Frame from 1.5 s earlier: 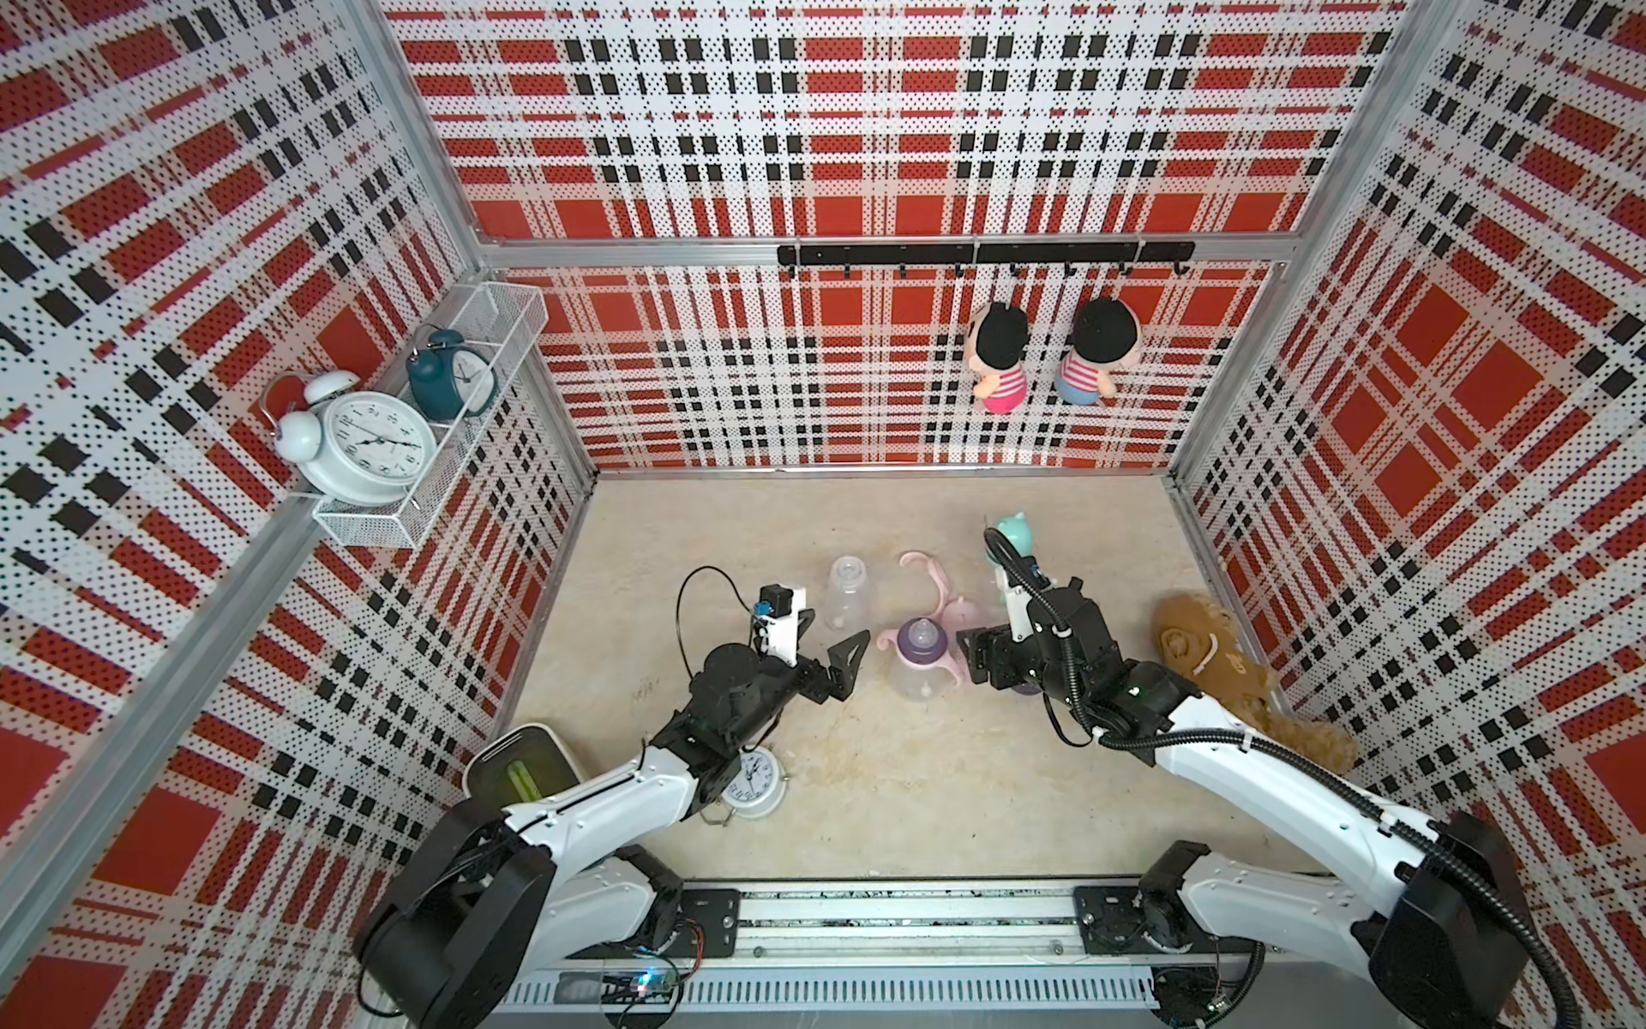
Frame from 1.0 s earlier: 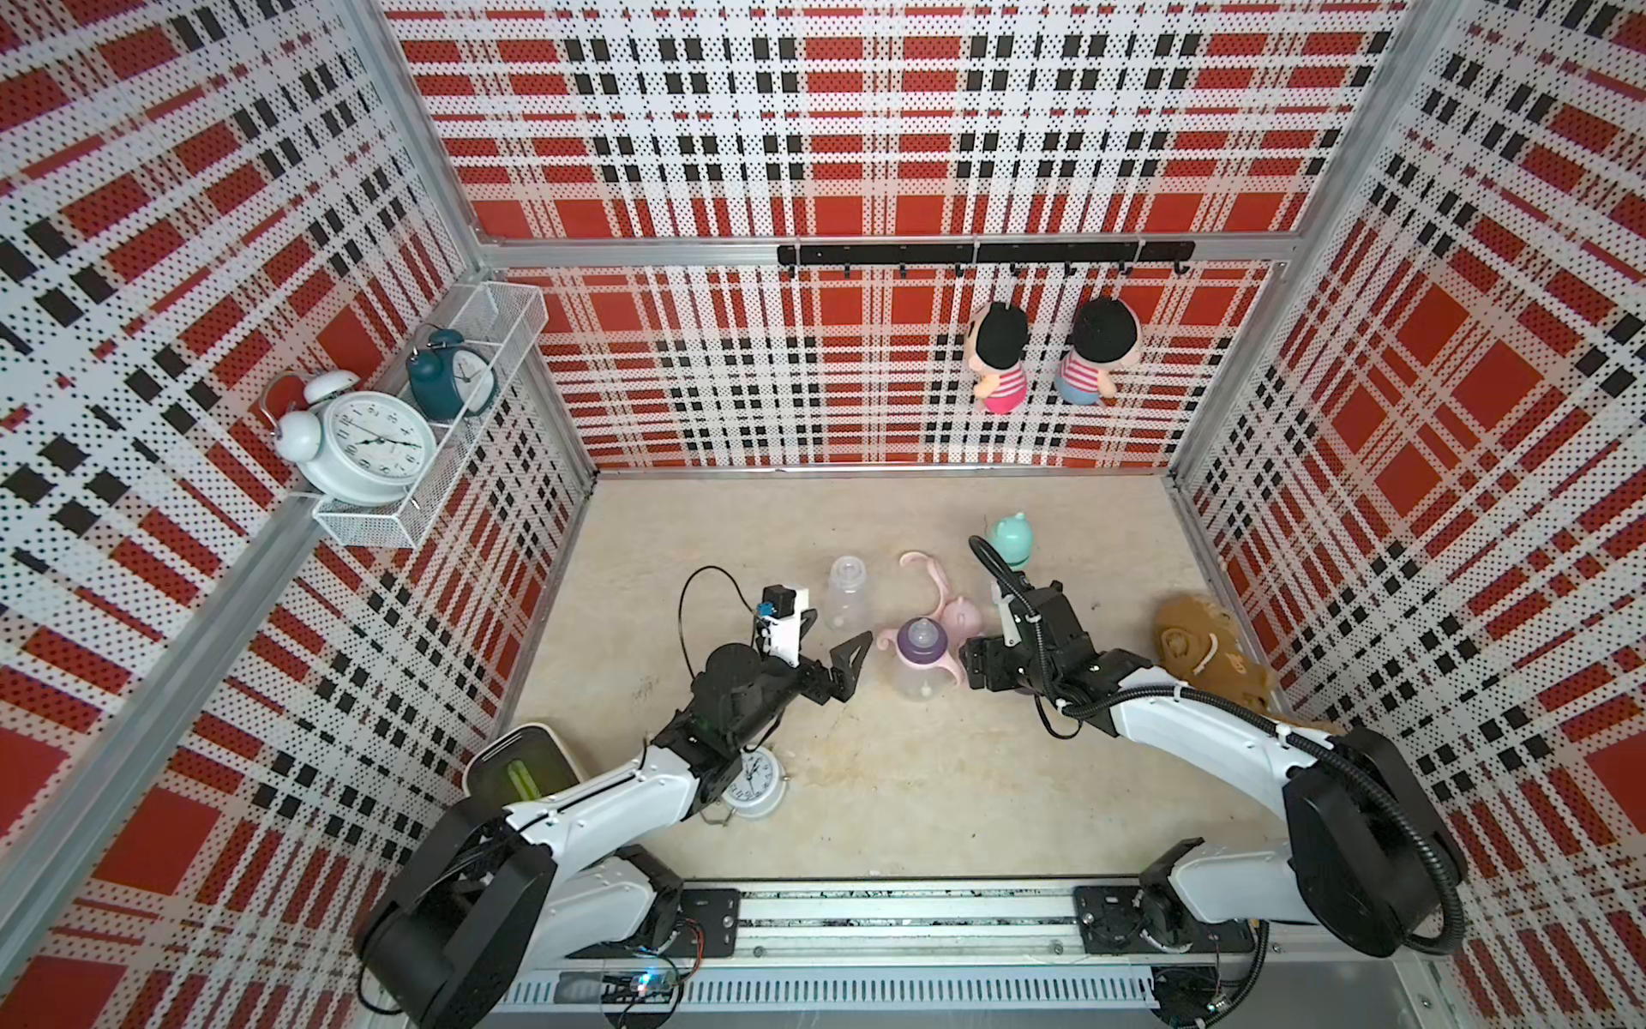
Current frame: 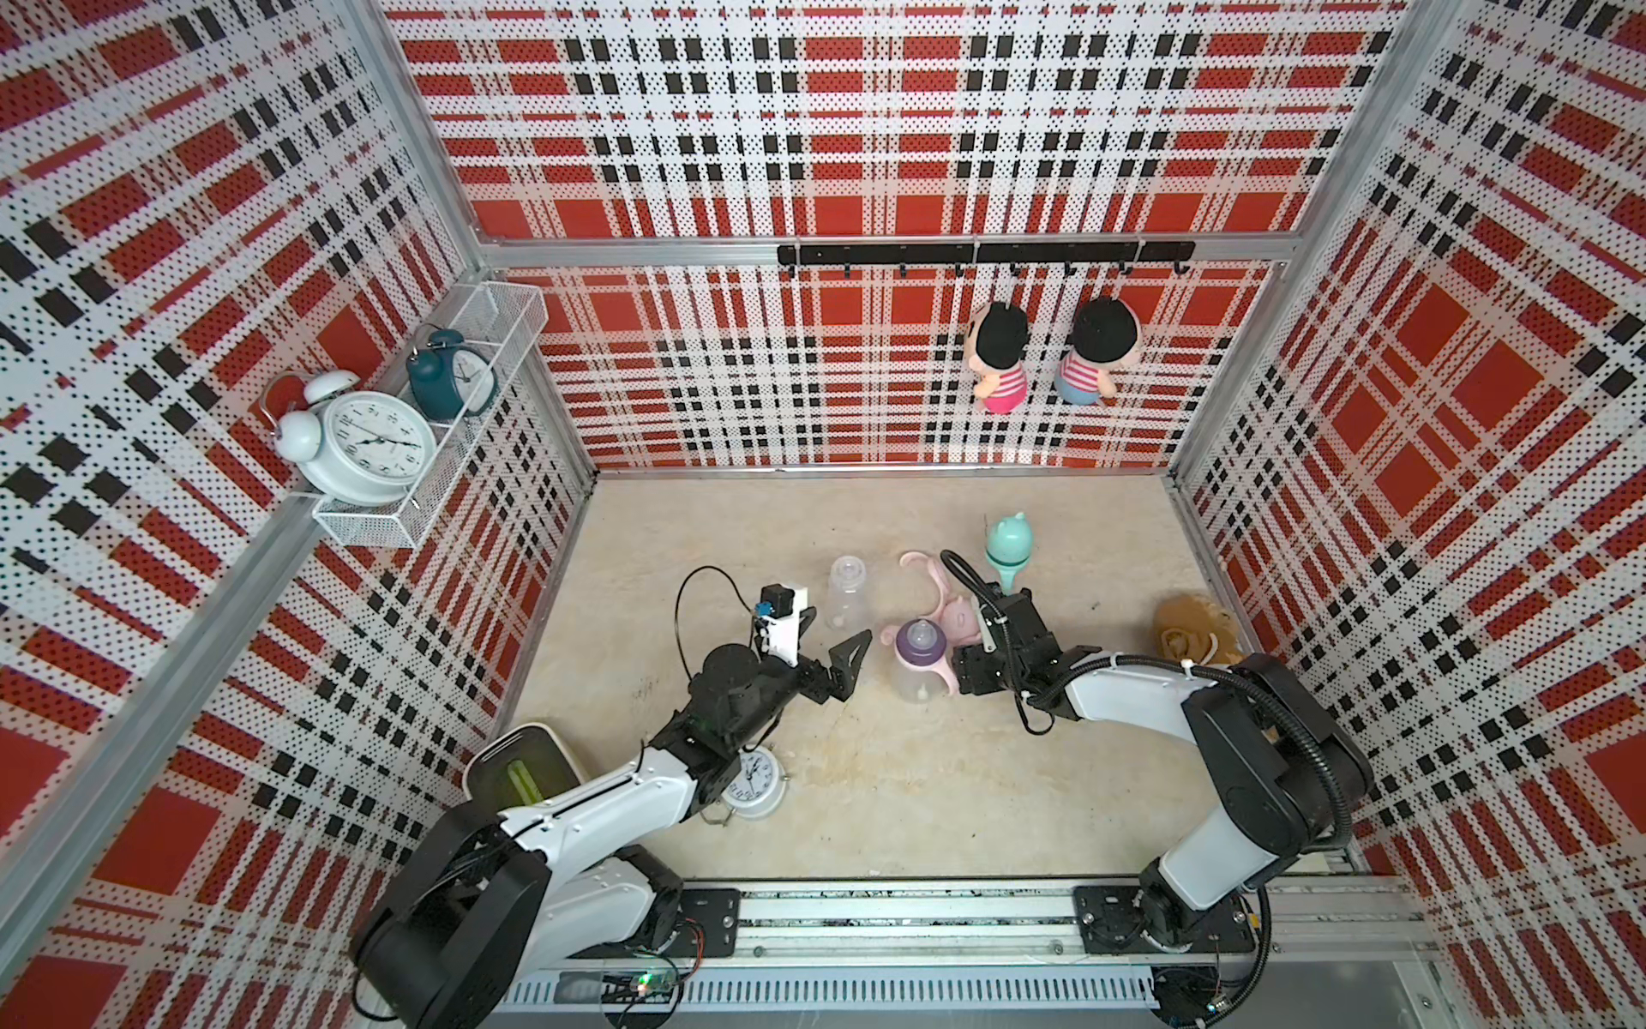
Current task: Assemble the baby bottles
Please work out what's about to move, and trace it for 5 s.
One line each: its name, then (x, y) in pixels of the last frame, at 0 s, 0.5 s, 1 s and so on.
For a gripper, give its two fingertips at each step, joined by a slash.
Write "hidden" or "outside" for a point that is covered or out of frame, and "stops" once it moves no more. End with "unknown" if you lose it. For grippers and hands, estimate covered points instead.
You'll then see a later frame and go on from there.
pink bottle cap: hidden hidden (995, 617) (955, 602) (924, 619) stops
robot's left gripper: (817, 612)/(870, 636) (817, 611)/(869, 636) (813, 610)/(866, 633) (807, 608)/(861, 630) (805, 607)/(859, 628) (805, 607)/(859, 628) (806, 608)/(859, 629) (805, 607)/(859, 628) (800, 605)/(855, 625) (796, 604)/(851, 622) (761, 606)/(819, 611)
robot's right gripper: (955, 662)/(998, 654) (959, 652)/(1000, 644) (978, 626)/(1023, 618) (928, 610)/(969, 590) (906, 639)/(944, 616) (902, 649)/(940, 625) (901, 644)/(940, 620) (903, 644)/(942, 618) (902, 646)/(942, 619) (886, 636)/(932, 604) (849, 592)/(897, 554)

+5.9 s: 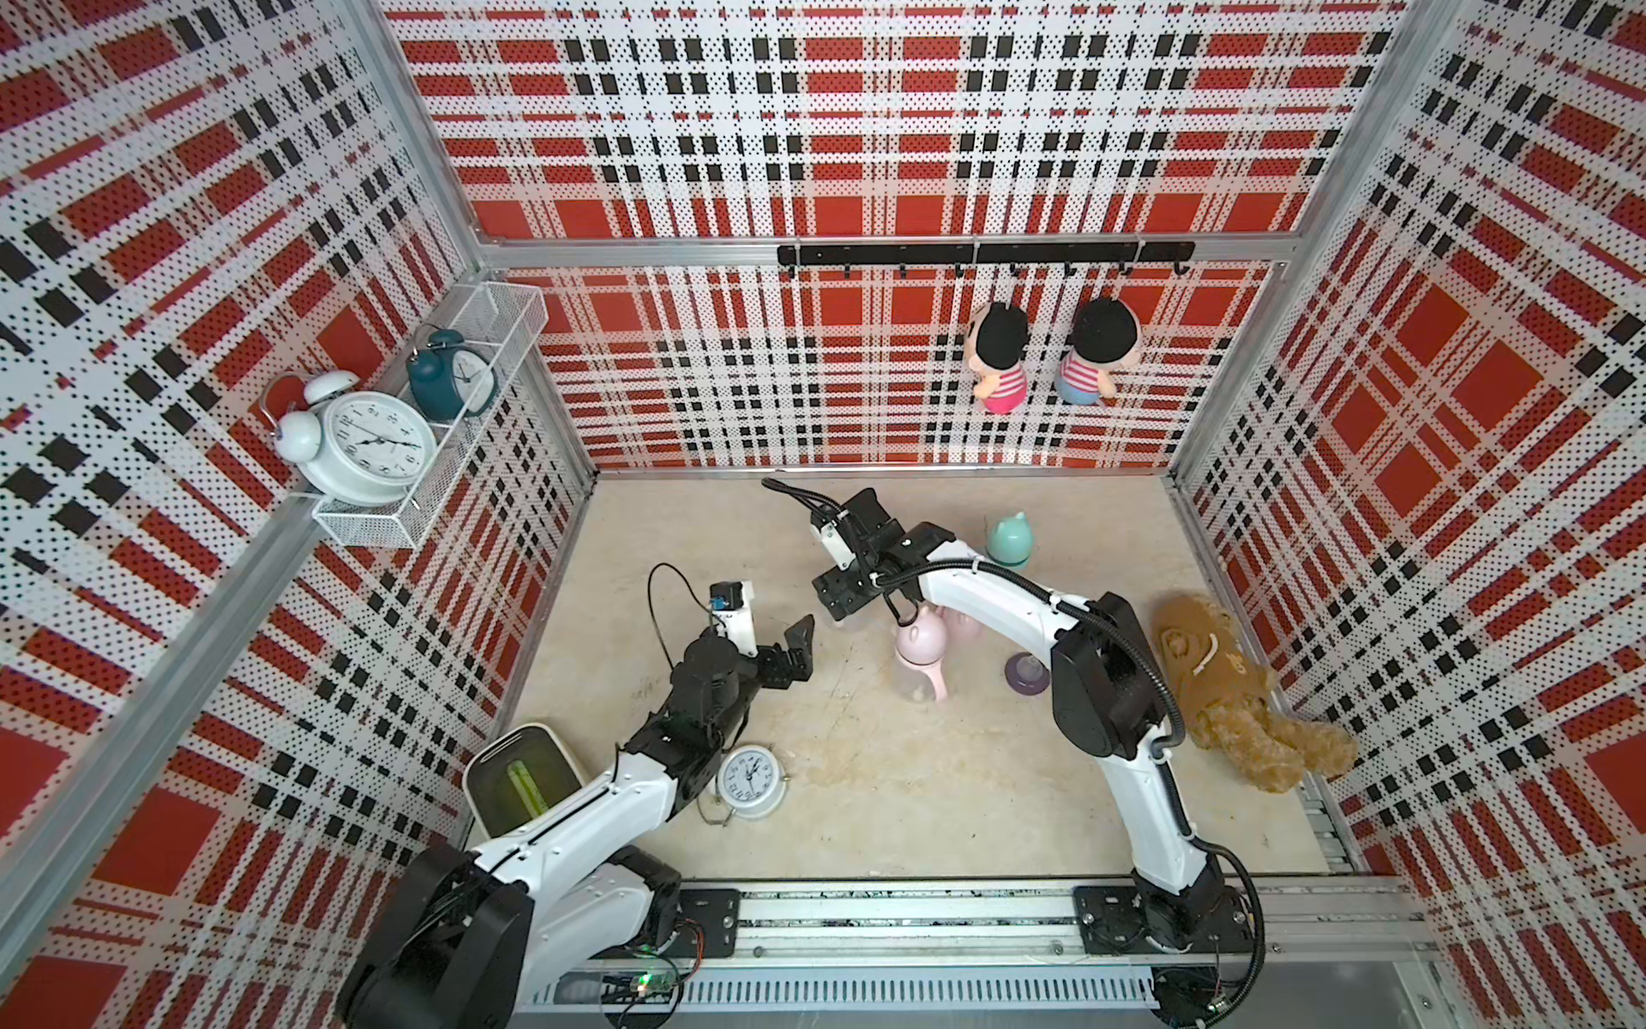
clear baby bottle: (849, 589) (849, 589) (865, 608) (881, 628) (881, 644) (876, 663) (872, 676) (869, 687) (865, 695) stops
robot's left gripper: (751, 617)/(810, 619) (764, 619)/(822, 627) (816, 616)/(871, 649) (846, 624)/(895, 675) (856, 622)/(904, 679) (866, 628)/(906, 676) (873, 646)/(888, 663) (849, 622)/(872, 646) (764, 589)/(824, 608) (733, 595)/(796, 602) (733, 598)/(795, 605)
robot's right gripper: (821, 597)/(860, 571) (827, 591)/(858, 570) (841, 567)/(875, 543) (870, 607)/(903, 581) (864, 637)/(893, 608) (863, 652)/(895, 622) (863, 643)/(897, 611) (866, 640)/(903, 606) (854, 691)/(892, 651) (840, 705)/(876, 666) (840, 704)/(868, 676)

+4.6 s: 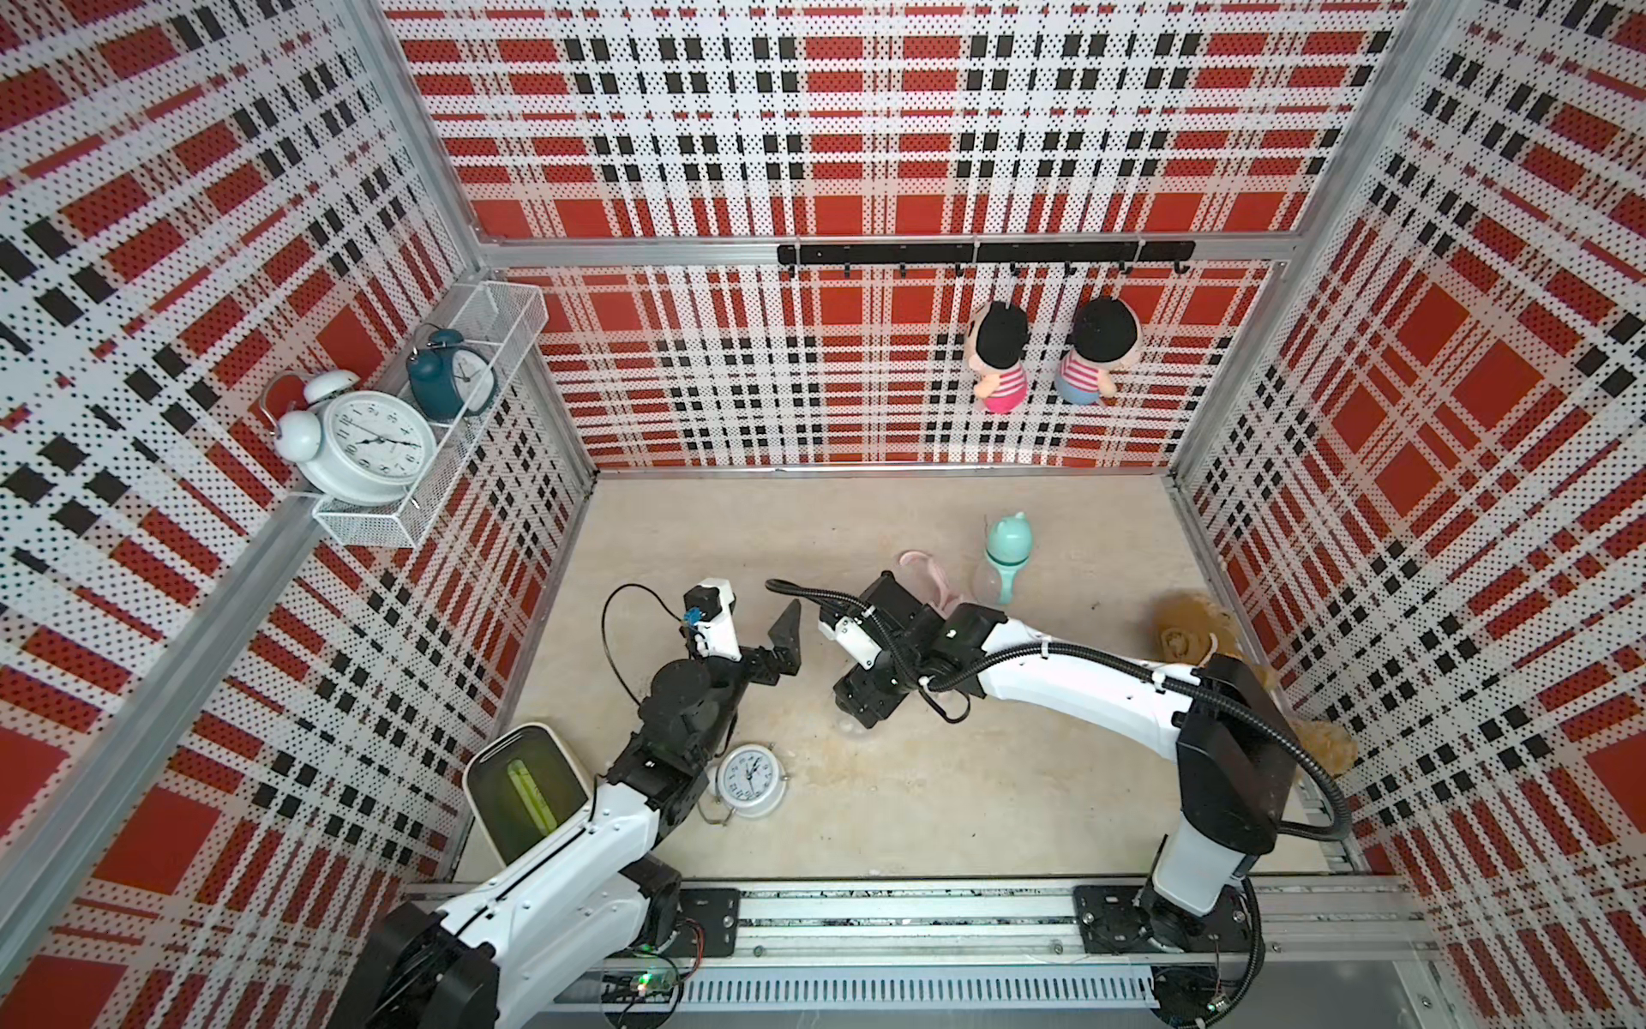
clear baby bottle: (859, 705) (857, 698) (867, 659) (883, 630) (888, 643) (887, 646) (879, 642) (866, 636) (837, 636) (809, 641) (801, 644)
robot's left gripper: (733, 596)/(796, 604) (735, 598)/(797, 607) (770, 598)/(828, 625) (850, 634)/(894, 692) (865, 632)/(908, 692) (877, 628)/(913, 681) (872, 622)/(908, 671) (852, 630)/(889, 676) (828, 634)/(866, 679) (799, 625)/(844, 672) (797, 625)/(842, 672)
robot's right gripper: (839, 706)/(873, 669) (840, 704)/(868, 675) (837, 654)/(867, 625) (874, 621)/(904, 592) (876, 639)/(903, 610) (874, 648)/(900, 619) (859, 641)/(895, 602) (898, 541)/(941, 519) (903, 531)/(947, 512) (902, 560)/(941, 546) (910, 552)/(941, 540)

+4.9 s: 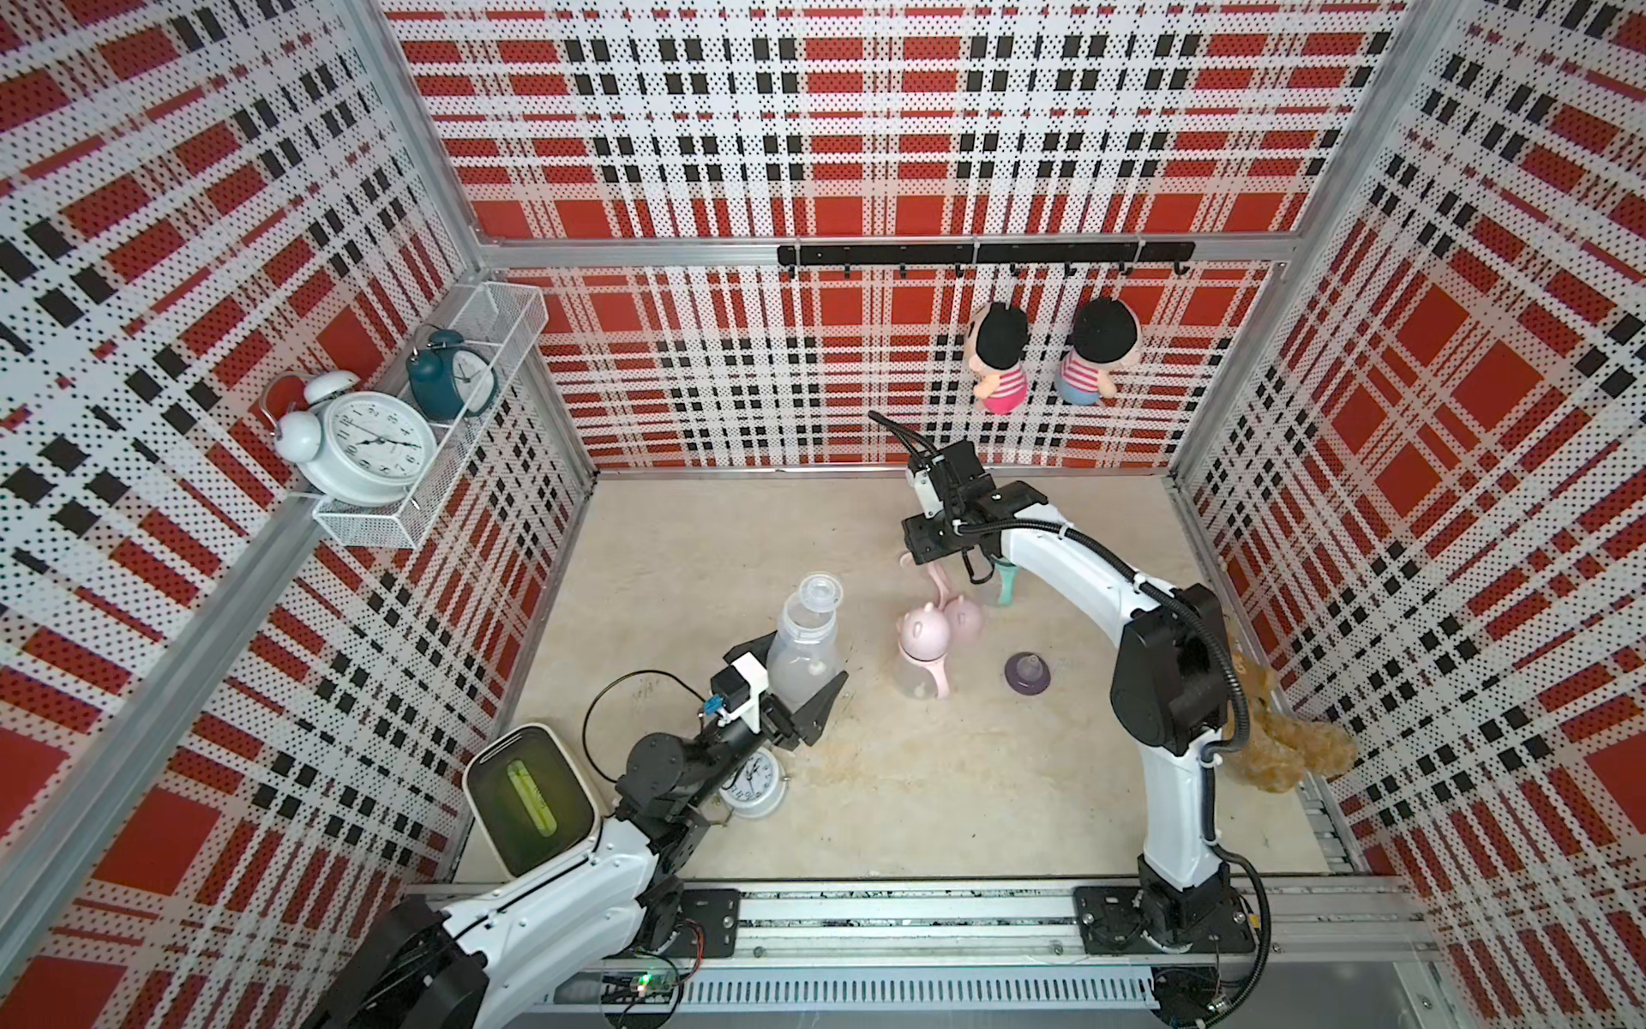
pink handle ring: (934, 587) (934, 587) (934, 587) (933, 581) (932, 548) (954, 569) (997, 655) (1008, 711) (1012, 726) (1018, 728) hidden
robot's right gripper: (907, 541)/(940, 530) (919, 565)/(943, 555) (929, 577)/(941, 572) (933, 569)/(942, 565) (930, 523)/(940, 519) (968, 555)/(979, 550) (1016, 652)/(1027, 647) (1020, 705)/(1031, 702) (991, 718)/(1038, 708) (1003, 720)/(1053, 729) (1005, 749)/(1041, 765)

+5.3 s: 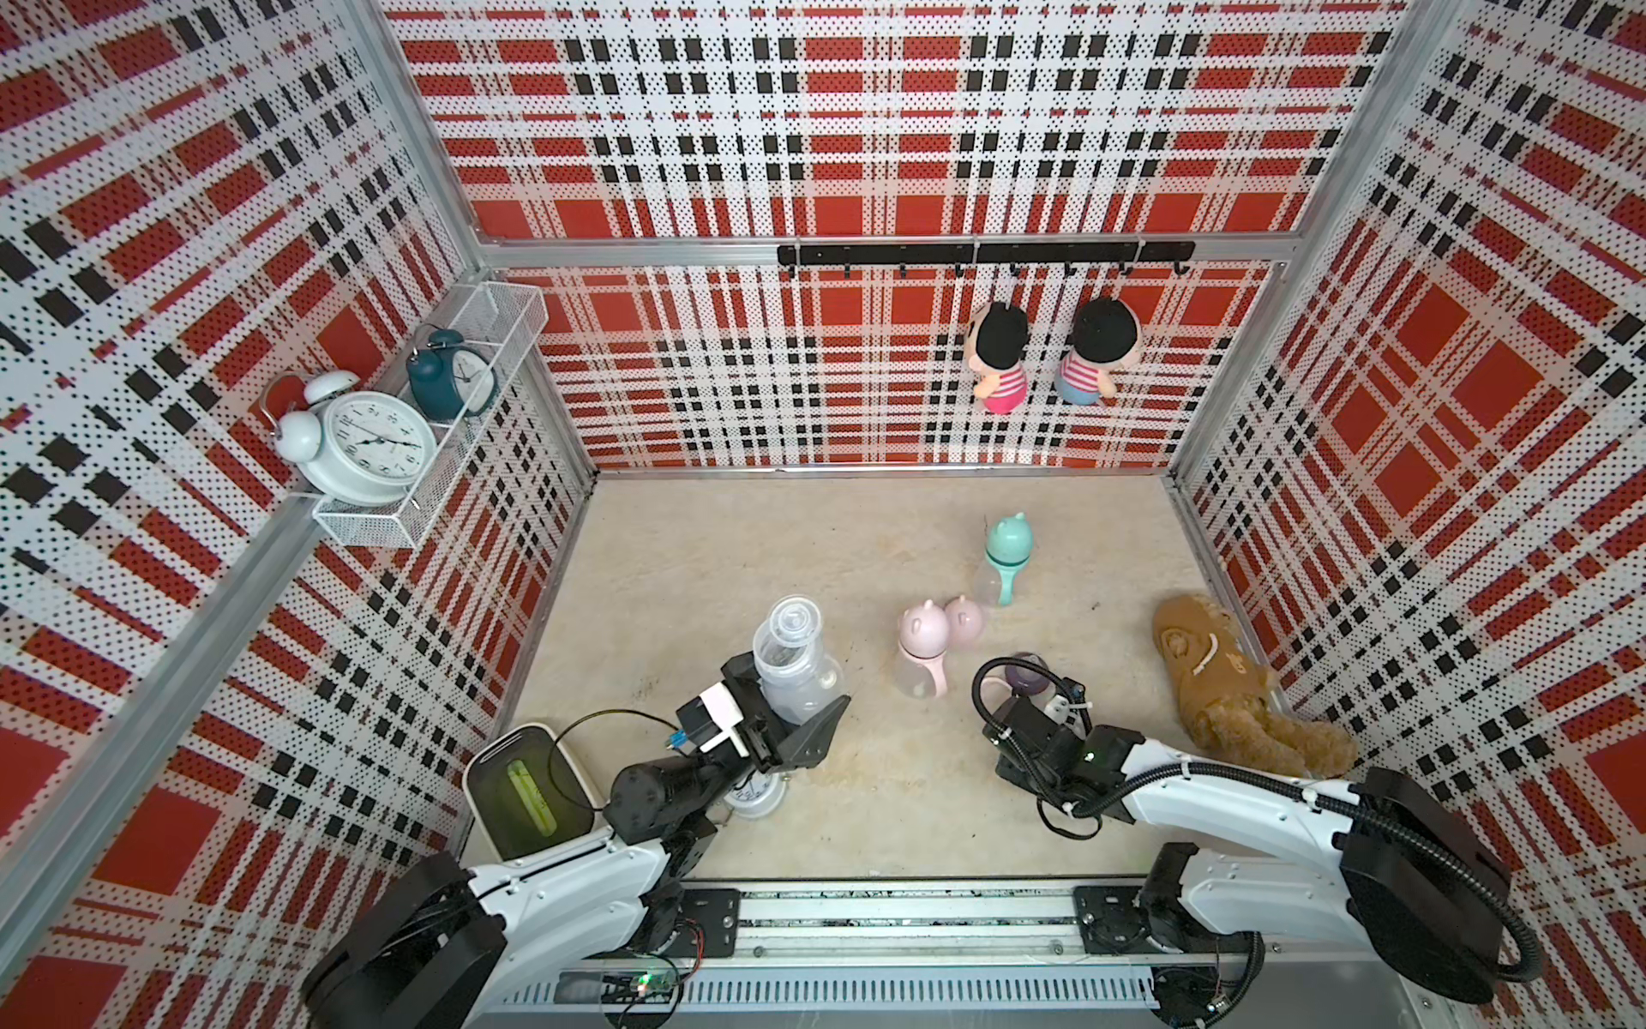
clear baby bottle: (795, 664) (797, 661) (804, 660) (815, 657) (832, 653) (838, 651) (845, 649) (848, 643) stops
pink handle ring: hidden hidden hidden (1006, 586) (957, 542) (907, 566) (856, 590) (851, 601) stops
robot's left gripper: (805, 635)/(845, 695) (807, 635)/(847, 694) (810, 635)/(850, 693) (821, 637)/(860, 692) (839, 635)/(876, 688) (856, 621)/(893, 672) stops
robot's right gripper: (1011, 753)/(1035, 765) (1030, 755)/(1038, 759) (1047, 728)/(1055, 731) (1046, 598)/(1055, 599) (985, 555)/(994, 553) (926, 574)/(935, 570) (906, 587)/(915, 583) (903, 601)/(911, 596) (910, 604)/(917, 600) (906, 606)/(927, 595) (895, 612)/(931, 592)

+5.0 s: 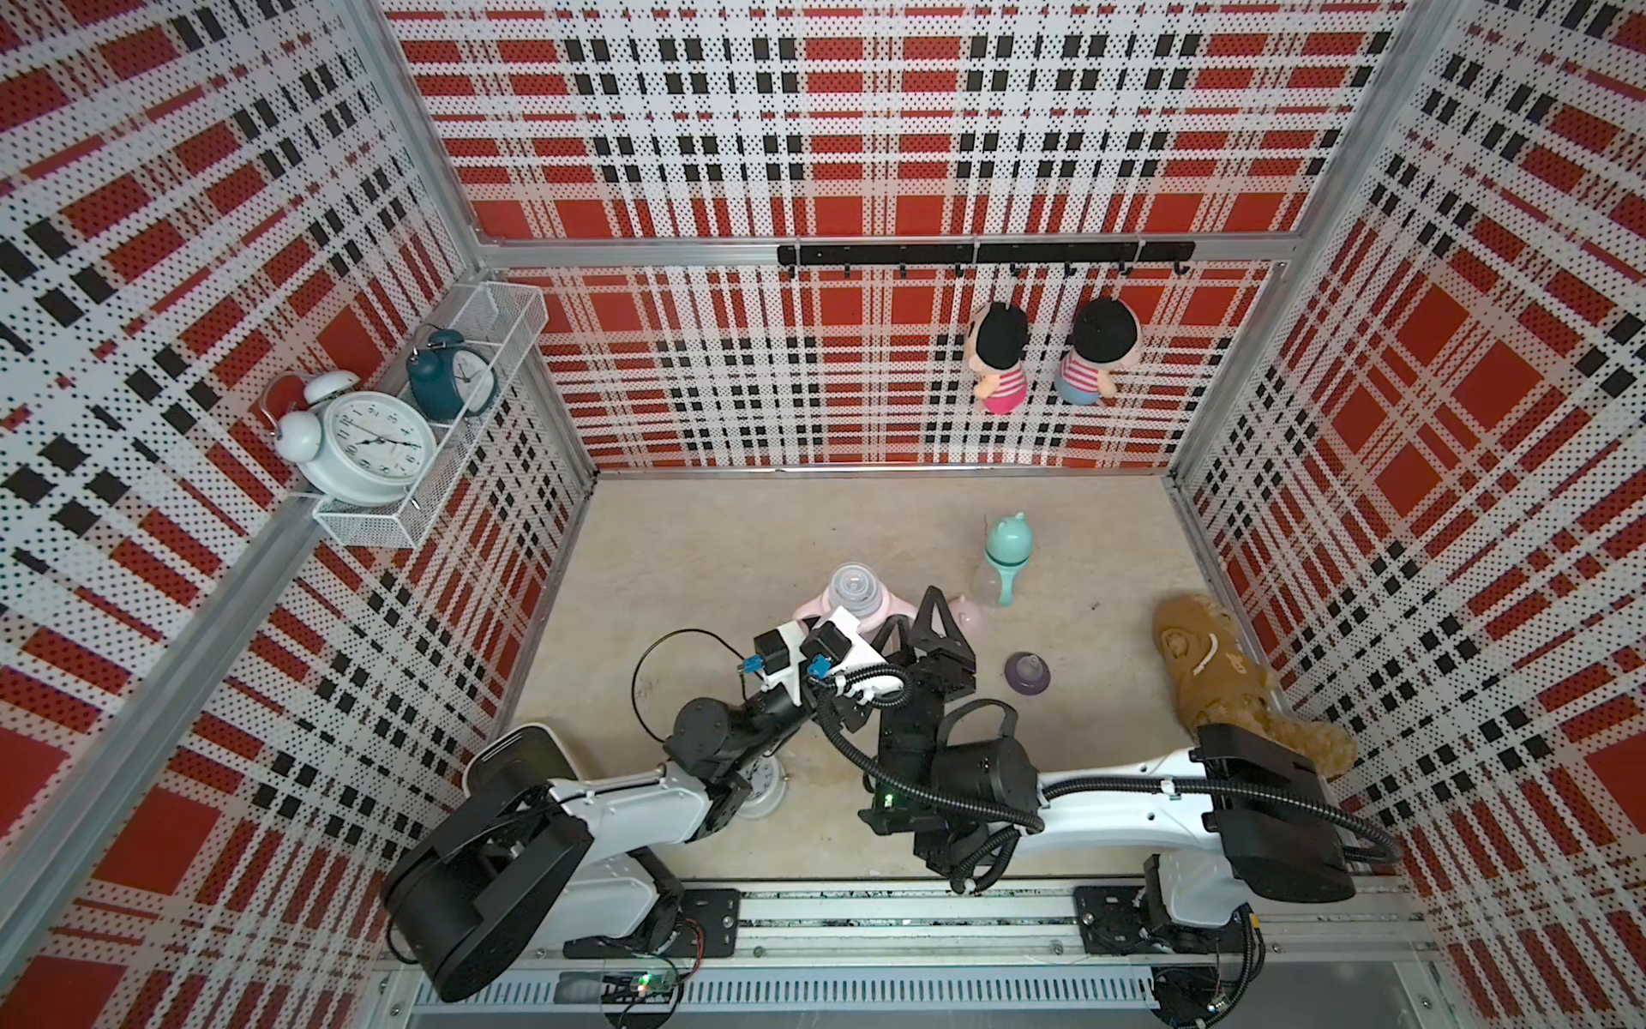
robot's right gripper: (895, 612)/(931, 592) (898, 610)/(941, 587) (864, 642)/(919, 594) (931, 625)/(997, 582) (1023, 637)/(1090, 631) (1011, 654)/(1070, 657) (1003, 664)/(1054, 668) (1003, 670)/(1047, 674) (998, 703)/(1052, 703) (1003, 700)/(1046, 699) (1006, 673)/(1052, 670)

